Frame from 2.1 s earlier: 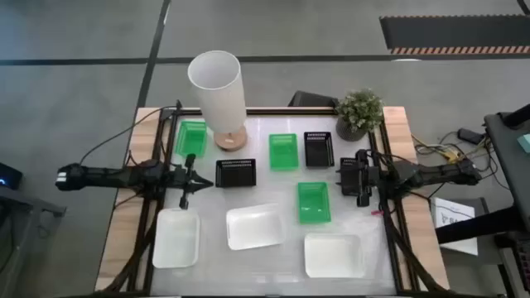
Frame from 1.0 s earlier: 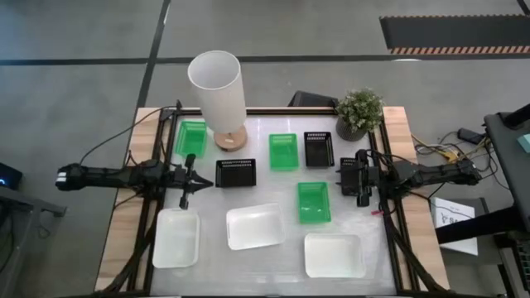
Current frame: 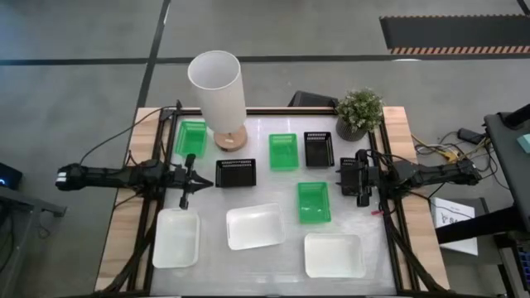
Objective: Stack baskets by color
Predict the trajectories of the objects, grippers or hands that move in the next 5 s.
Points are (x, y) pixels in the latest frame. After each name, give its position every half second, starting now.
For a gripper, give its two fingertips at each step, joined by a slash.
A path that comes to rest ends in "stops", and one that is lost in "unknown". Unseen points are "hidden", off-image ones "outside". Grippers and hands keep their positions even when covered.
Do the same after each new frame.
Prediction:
robot's left gripper: (214, 186)/(214, 186) (214, 186)/(214, 186) (212, 179)/(212, 179) (211, 174)/(211, 174) (211, 169)/(211, 169) (224, 169)/(224, 169) (240, 182)/(240, 182) (227, 194)/(227, 194) (231, 191)/(231, 195) (230, 183)/(229, 190) (229, 183)/(229, 187)
robot's right gripper: (335, 183)/(334, 174) (335, 184)/(334, 176) (335, 183)/(334, 177) (335, 182)/(334, 175) (339, 177)/(337, 169) (346, 170)/(344, 162) (346, 168)/(345, 164) (345, 166)/(345, 166) stops

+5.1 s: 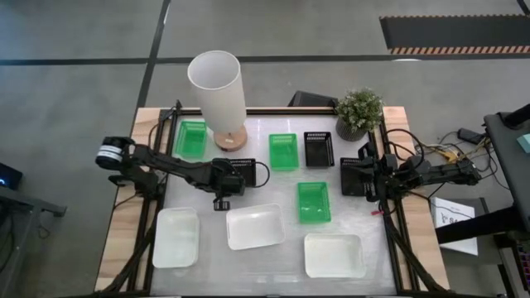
black plastic basket: (236, 173) (255, 169) (274, 166) (293, 160) (310, 148) (317, 141) (319, 143) stops
robot's left gripper: (229, 184)/(229, 187) (232, 186)/(232, 186) (256, 192)/(256, 192) (289, 180)/(289, 180) (307, 168)/(307, 168) (316, 158)/(316, 158) (317, 157)/(317, 158) (317, 155)/(320, 159) (309, 163)/(310, 169) (283, 174)/(284, 180) (264, 168)/(265, 174)
robot's right gripper: (343, 168)/(343, 168) (343, 168)/(343, 168) (343, 168)/(343, 168) (352, 179)/(352, 179) (357, 181)/(357, 181) (356, 182)/(356, 182) (357, 182)/(357, 182) (356, 182)/(356, 182) (350, 176)/(350, 176) (332, 164)/(332, 164) (329, 157)/(329, 157)

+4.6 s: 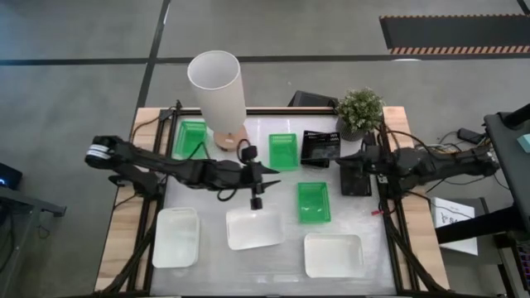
robot's left gripper: (278, 172)/(279, 179) (263, 167)/(264, 174) (259, 166)/(260, 173) (259, 167)/(260, 174) (259, 167)/(260, 174) (259, 168)/(260, 174) (259, 167)/(260, 174) (259, 167)/(260, 174) (259, 162)/(260, 168) (254, 152)/(256, 159) (252, 156)/(254, 162)
robot's right gripper: (329, 163)/(329, 163) (330, 155)/(330, 155) (337, 148)/(337, 148) (348, 143)/(341, 137) (343, 147)/(336, 142) (341, 147)/(336, 144) (340, 147)/(338, 146) (340, 142)/(340, 142) (336, 141)/(336, 141) (313, 146)/(313, 146) (300, 156)/(300, 156)

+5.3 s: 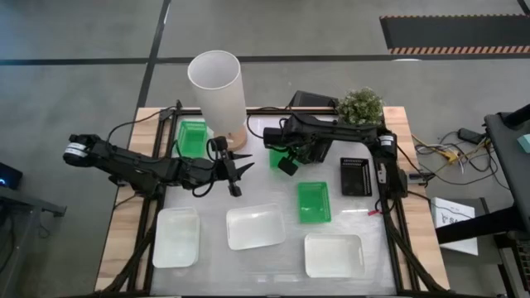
robot's right gripper: (301, 154)/(301, 154) (311, 150)/(311, 150) (315, 151)/(316, 149) (313, 149)/(315, 146) (306, 156)/(306, 156) (305, 154)/(305, 154) (299, 148)/(299, 148) (300, 148)/(300, 148) (306, 152)/(306, 152) (317, 159)/(317, 159) (325, 161)/(325, 161)

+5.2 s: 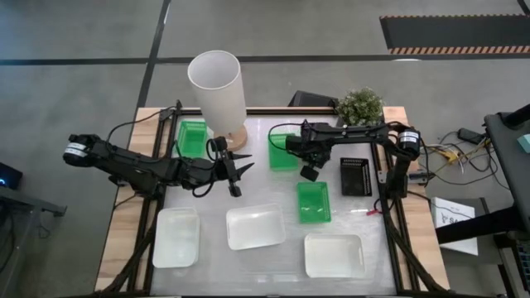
green plastic basket: (314, 202) (314, 202) (314, 202) (314, 202) (314, 202) (314, 202) (314, 202) (309, 201) (305, 194) (300, 183) (292, 162)
robot's right gripper: (317, 161)/(317, 161) (316, 159)/(316, 159) (320, 158)/(320, 158) (326, 169)/(326, 169) (317, 187)/(319, 181) (314, 188)/(316, 178) (315, 187)/(316, 181) (316, 184)/(316, 184) (315, 177)/(315, 177) (310, 164)/(310, 164) (300, 140)/(300, 140)

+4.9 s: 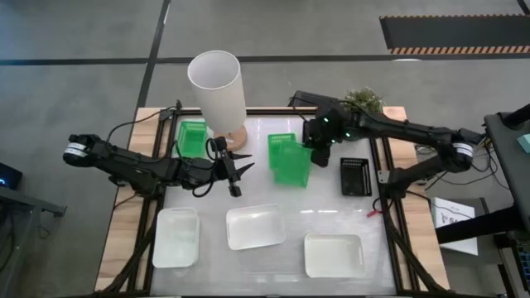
green plastic basket: (293, 164) (286, 154) (282, 147) (282, 147) (283, 149) stops
robot's left gripper: (252, 156)/(254, 162) (252, 156)/(254, 162) (252, 156)/(254, 162) (252, 156)/(254, 162) (252, 156)/(254, 162) (252, 156)/(254, 162) (252, 156)/(254, 162) (253, 158)/(255, 164) (254, 160)/(256, 166) (255, 193)/(256, 199) (254, 217)/(254, 224)
robot's right gripper: (303, 143)/(303, 143) (290, 133)/(290, 133) (287, 125)/(287, 125) (287, 126)/(286, 125) (285, 123)/(285, 121) (284, 127)/(284, 127) (285, 127)/(285, 127) (292, 150)/(292, 150) (298, 171)/(298, 171) (305, 171)/(305, 171) (305, 172)/(305, 172)

